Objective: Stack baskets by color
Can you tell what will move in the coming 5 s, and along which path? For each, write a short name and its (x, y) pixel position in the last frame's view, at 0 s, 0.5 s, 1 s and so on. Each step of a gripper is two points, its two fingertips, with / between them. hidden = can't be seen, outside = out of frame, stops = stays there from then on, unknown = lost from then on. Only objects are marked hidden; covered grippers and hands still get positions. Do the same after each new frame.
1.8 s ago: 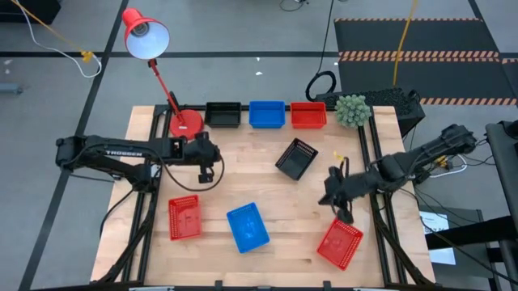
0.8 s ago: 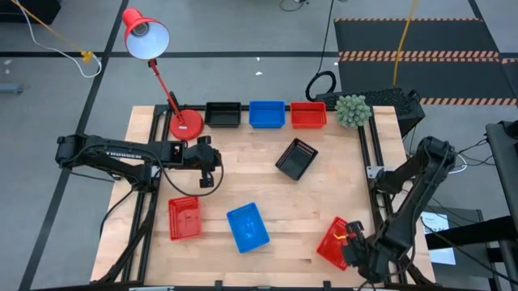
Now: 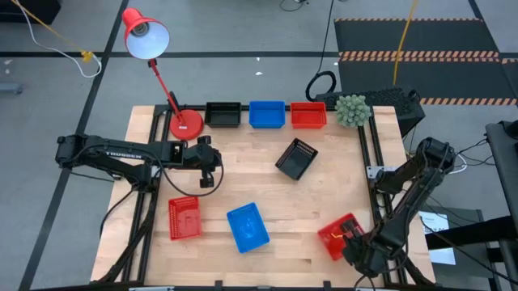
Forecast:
red plastic basket: (342, 237) (325, 222) (316, 184) (308, 145) (306, 114) (307, 107) (307, 109) (308, 111) stops
robot's right gripper: (352, 251)/(351, 250) (333, 233)/(333, 233) (318, 193)/(318, 193) (313, 155)/(313, 154) (313, 123)/(313, 123) (311, 117)/(311, 117) (311, 119)/(311, 118) (310, 121)/(310, 120) (309, 121)/(309, 121) (310, 122)/(310, 117) (305, 127)/(305, 121)

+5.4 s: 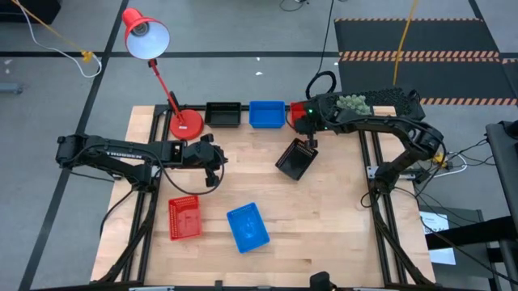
blue plastic basket: (248, 227) (248, 227) (248, 227) (248, 227) (247, 226) (247, 223) (246, 220) (254, 191) (268, 146) (272, 120) (269, 107)
robot's left gripper: (228, 160)/(228, 161) (228, 160)/(228, 161) (228, 160)/(228, 161) (228, 161)/(229, 163) (229, 193)/(229, 197) (236, 230)/(231, 242) (239, 234)/(237, 238) (250, 221)/(250, 222) (268, 167)/(268, 167) (270, 120)/(270, 120) (271, 116)/(271, 116)
robot's right gripper: (297, 126)/(297, 125) (300, 126)/(300, 126) (302, 125)/(302, 125) (302, 132)/(302, 132) (298, 167)/(298, 166) (298, 180)/(298, 180) (299, 181)/(299, 181) (299, 181)/(299, 181) (317, 168)/(317, 168) stops

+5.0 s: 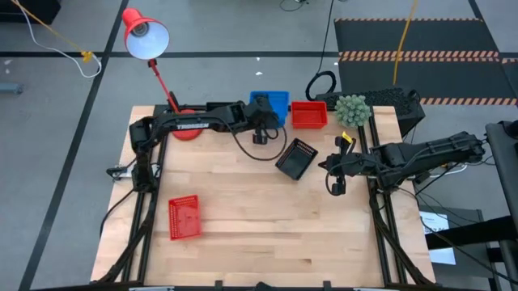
black plastic basket: (296, 158) (296, 158) (296, 158) (296, 158) (296, 158) (296, 158) (298, 158) (299, 158) (295, 160) (288, 163) (279, 161)
robot's left gripper: (271, 116)/(271, 116) (271, 117)/(271, 117) (270, 116)/(270, 118) (275, 117)/(276, 126) (277, 170)/(277, 178) (275, 183)/(275, 191) (266, 181)/(268, 189) (269, 182)/(271, 190) (284, 182)/(284, 194) (285, 168)/(286, 181) (285, 167)/(286, 173)
robot's right gripper: (319, 165)/(319, 165) (319, 165)/(319, 165) (319, 165)/(319, 165) (318, 166)/(318, 166) (315, 180)/(315, 179) (311, 177)/(310, 170) (307, 167)/(306, 160) (307, 164)/(307, 164) (297, 173)/(297, 173) (293, 173)/(293, 173) (292, 171)/(292, 171)

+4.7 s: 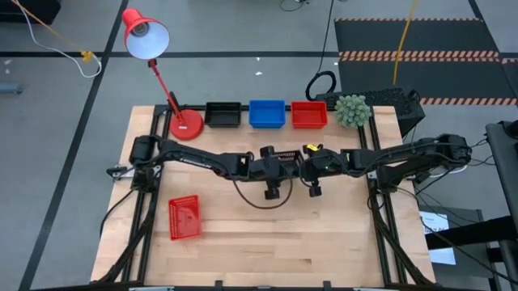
black plastic basket: (285, 164) (275, 158) (265, 153) (239, 132) (223, 114) (221, 109) (222, 109) (223, 111) stops
robot's left gripper: (284, 166)/(285, 177) (285, 170)/(286, 172) (276, 166)/(276, 167) (233, 147)/(233, 147) (220, 126)/(221, 127) (218, 121)/(218, 121) (218, 120)/(218, 121) (217, 115)/(218, 120) (221, 111)/(223, 120) (220, 149)/(220, 156) (198, 196)/(196, 204)
robot's right gripper: (292, 173)/(292, 172) (292, 170)/(292, 169) (292, 176)/(292, 168) (304, 175)/(303, 166) stops

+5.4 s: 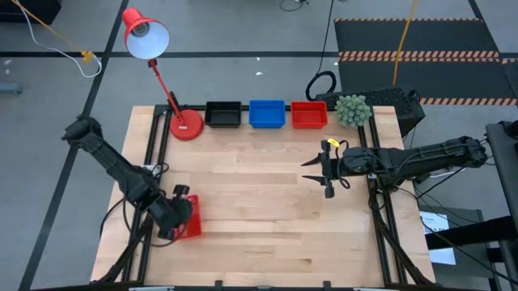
red plastic basket: (185, 217) (185, 217) (185, 217) (185, 217) (185, 217) (184, 216) (185, 207) (206, 188) (227, 168) (247, 156) (249, 159)
robot's left gripper: (191, 214)/(188, 222) (185, 222)/(180, 230) (177, 227)/(171, 234) (174, 221)/(167, 227) (175, 216)/(168, 222) (171, 220)/(165, 225) (176, 219)/(175, 220) (197, 199)/(197, 199) (226, 177)/(225, 178) (247, 169)/(246, 169) (252, 171)/(252, 171)
robot's right gripper: (303, 175)/(302, 165) (303, 175)/(302, 166) (304, 176)/(303, 166) (304, 176)/(303, 166) (304, 176)/(303, 166) (304, 176)/(303, 166) (304, 176)/(303, 166) (301, 169)/(301, 159) (290, 162)/(292, 153) (268, 176)/(269, 167) (261, 182)/(261, 170)

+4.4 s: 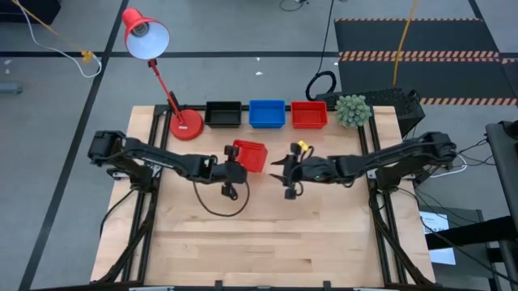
red plastic basket: (247, 156) (248, 158) (250, 161) (252, 163) (254, 164) (256, 164) (261, 158) (279, 128) (294, 105) (299, 101) (308, 104)
robot's left gripper: (244, 168)/(244, 169) (251, 171)/(251, 171) (254, 173)/(254, 173) (257, 176)/(257, 176) (258, 177)/(258, 178) (259, 178)/(259, 179) (255, 170)/(257, 183) (238, 178)/(241, 188) (241, 178)/(244, 186) stops
robot's right gripper: (270, 173)/(272, 164) (263, 182)/(263, 171) (262, 179)/(263, 169) (267, 177)/(267, 170) (265, 179)/(265, 176) (262, 179)/(262, 179) (273, 172)/(273, 172) (290, 143)/(290, 143) (304, 118)/(304, 117) (308, 112)/(308, 112) (316, 113)/(316, 113)

